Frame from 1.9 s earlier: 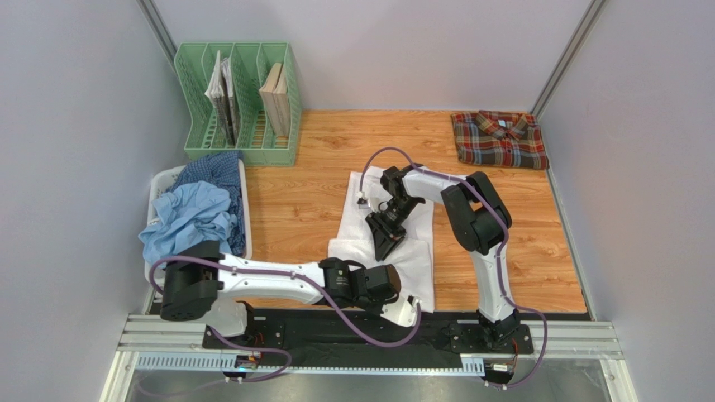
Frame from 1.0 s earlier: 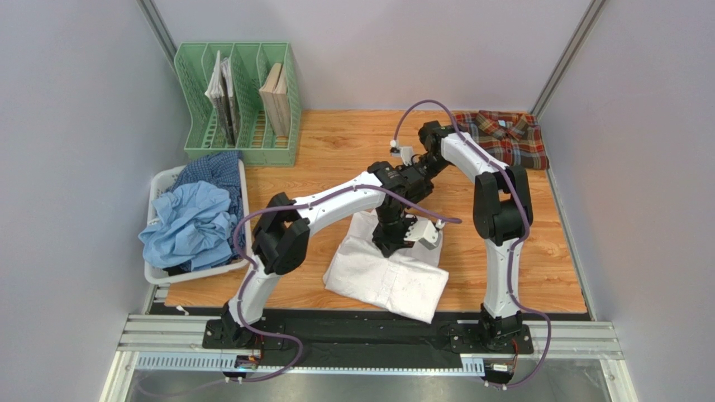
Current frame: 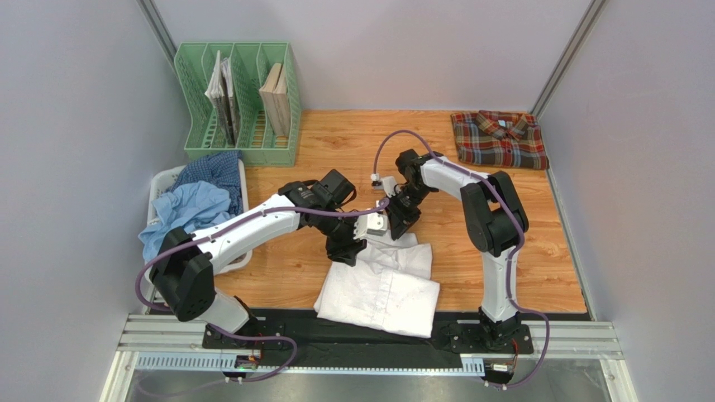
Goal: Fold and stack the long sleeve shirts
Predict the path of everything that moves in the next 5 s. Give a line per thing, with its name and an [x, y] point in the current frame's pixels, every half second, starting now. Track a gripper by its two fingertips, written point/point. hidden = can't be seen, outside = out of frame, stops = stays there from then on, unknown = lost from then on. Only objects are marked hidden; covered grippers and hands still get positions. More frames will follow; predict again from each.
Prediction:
white long sleeve shirt: [379, 284] [379, 284] [379, 284] [378, 281] [376, 274] [376, 274] [378, 273] [377, 268] [377, 267] [377, 267] [372, 260]
robot's left gripper: [356, 252]/[355, 266] [371, 257]/[369, 270] [371, 268]/[371, 269] [371, 257]/[371, 257] [370, 236]/[370, 236] [367, 248]/[367, 248] [368, 247]/[368, 247] [367, 229]/[367, 229] [355, 209]/[360, 225] [336, 215]/[344, 226] [332, 222]/[332, 222]
robot's right gripper: [394, 238]/[396, 237] [389, 229]/[392, 229] [386, 251]/[388, 252] [386, 252]/[388, 253] [386, 253]/[388, 253] [386, 238]/[389, 238] [384, 244]/[387, 244] [385, 243]/[387, 243] [402, 208]/[413, 204] [418, 240]/[429, 235] [413, 226]/[415, 226]

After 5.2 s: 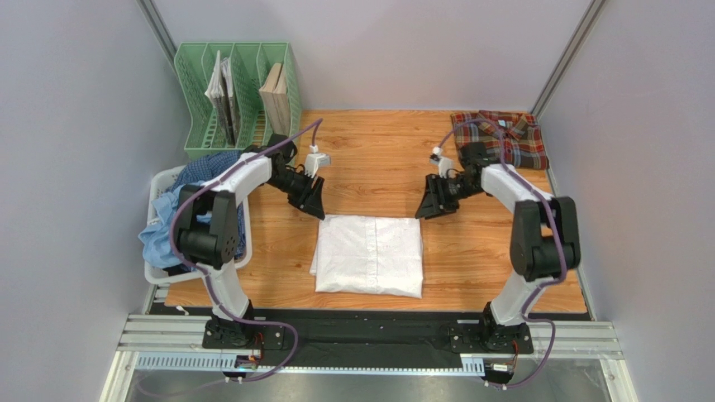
robot's left gripper: [319, 214]/[326, 218] [318, 238]/[324, 241] [318, 240]/[324, 242] [319, 243]/[325, 245] [320, 244]/[326, 245] [320, 247]/[328, 248] [318, 250]/[326, 251] [324, 251]/[325, 251] [322, 249]/[322, 249] [322, 247]/[322, 247] [320, 241]/[320, 241]
robot's right gripper: [416, 217]/[424, 217] [429, 249]/[429, 249] [417, 260]/[419, 262] [413, 263]/[417, 267] [411, 262]/[412, 263] [412, 264]/[412, 264] [414, 263]/[414, 263] [414, 262]/[414, 262] [417, 255]/[417, 255] [421, 252]/[421, 252] [420, 246]/[420, 246]

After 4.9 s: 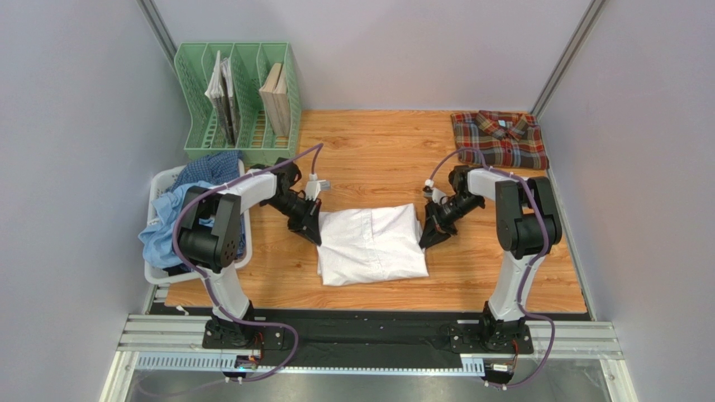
white long sleeve shirt: [371, 245] [371, 236] [371, 237] [371, 237] [372, 236] [375, 237] [375, 226] [375, 216] stops

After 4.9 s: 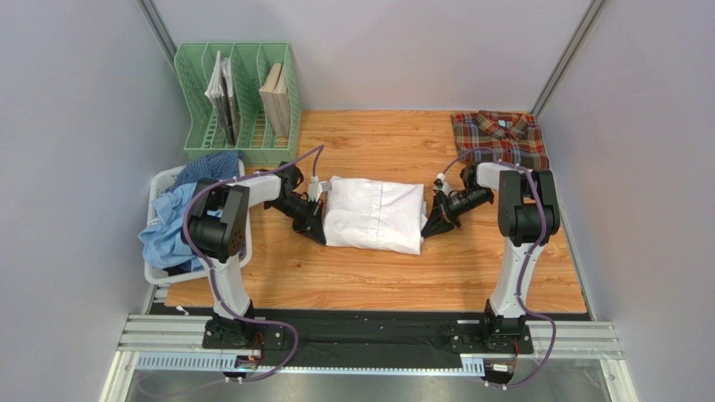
white long sleeve shirt: [374, 214] [376, 216] [374, 217] [374, 219] [375, 226] [375, 229] [397, 248] [411, 249] [412, 249] [412, 247] [388, 214]
robot's left gripper: [325, 243]/[325, 243] [325, 240]/[325, 240] [313, 233]/[320, 235] [341, 206]/[344, 210] [335, 260]/[339, 265] [325, 190]/[338, 198] [311, 213]/[326, 216] [346, 227]/[360, 228] [375, 229]/[386, 227] [390, 235]/[391, 235] [374, 190]/[374, 190]
robot's right gripper: [423, 235]/[423, 235] [430, 239]/[430, 239] [432, 240]/[435, 243] [406, 221]/[411, 223] [419, 204]/[424, 203] [385, 213]/[396, 206] [404, 267]/[407, 252] [422, 236]/[428, 221] [426, 241]/[435, 230] [424, 239]/[434, 229] [458, 208]/[474, 205]

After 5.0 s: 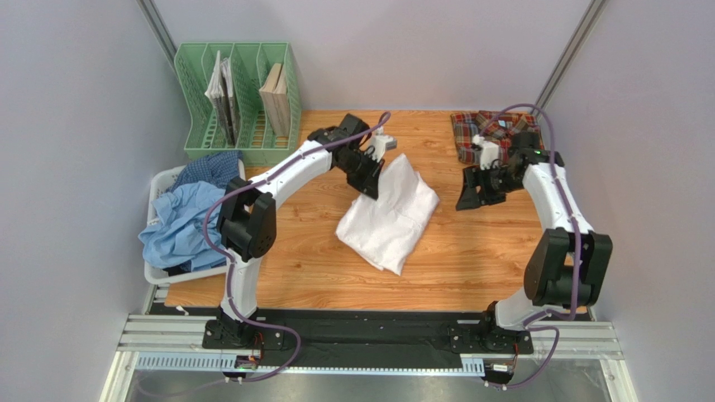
white long sleeve shirt: [389, 216] [369, 188] [365, 207] [366, 216] [372, 228] [372, 248] [378, 245] [380, 228] [371, 225] [372, 230] [376, 244]
robot's left gripper: [377, 197]/[377, 197] [365, 144]/[365, 144] [372, 234]/[366, 258] [333, 252]/[330, 284] [325, 255]/[330, 269] [316, 235]/[326, 242] [357, 208]/[360, 209] [334, 161]/[352, 174] [307, 188]/[327, 196] [307, 204]/[325, 213] [313, 219]/[323, 226]
robot's right gripper: [455, 209]/[470, 205] [471, 214]/[485, 215] [471, 218]/[483, 217] [400, 190]/[406, 186] [395, 217]/[396, 216] [388, 241]/[391, 239] [430, 251]/[435, 244] [407, 264]/[410, 256] [370, 252]/[373, 244] [393, 232]/[398, 228] [401, 249]/[410, 244]

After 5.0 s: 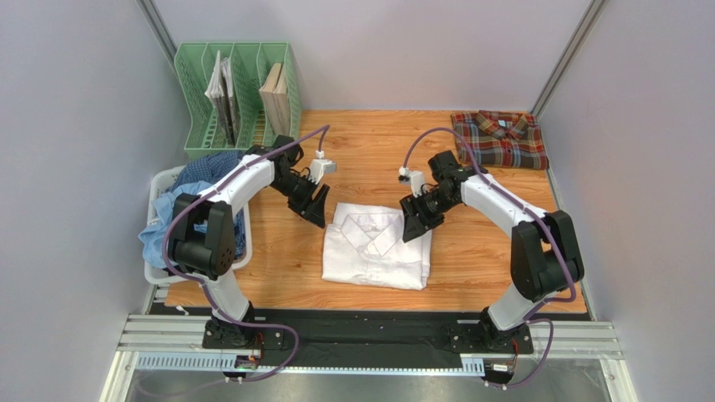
white long sleeve shirt: [377, 246] [377, 246] [377, 246] [377, 245] [380, 244] [385, 237] [387, 229] stops
robot's left gripper: [316, 221]/[325, 227] [323, 226]/[331, 232] [327, 227]/[335, 232] [333, 228]/[336, 230] [338, 217]/[338, 217] [342, 213]/[342, 213] [319, 178]/[336, 195] [361, 258]/[373, 265] [351, 258]/[362, 254] [371, 191]/[380, 195] [346, 204]/[359, 204]
robot's right gripper: [404, 241]/[415, 235] [413, 233]/[424, 228] [412, 232]/[423, 228] [411, 232]/[412, 231] [423, 222]/[423, 222] [429, 220]/[429, 220] [422, 194]/[444, 187] [390, 249]/[402, 256] [400, 243]/[406, 257] [408, 204]/[417, 212] [414, 202]/[425, 208]

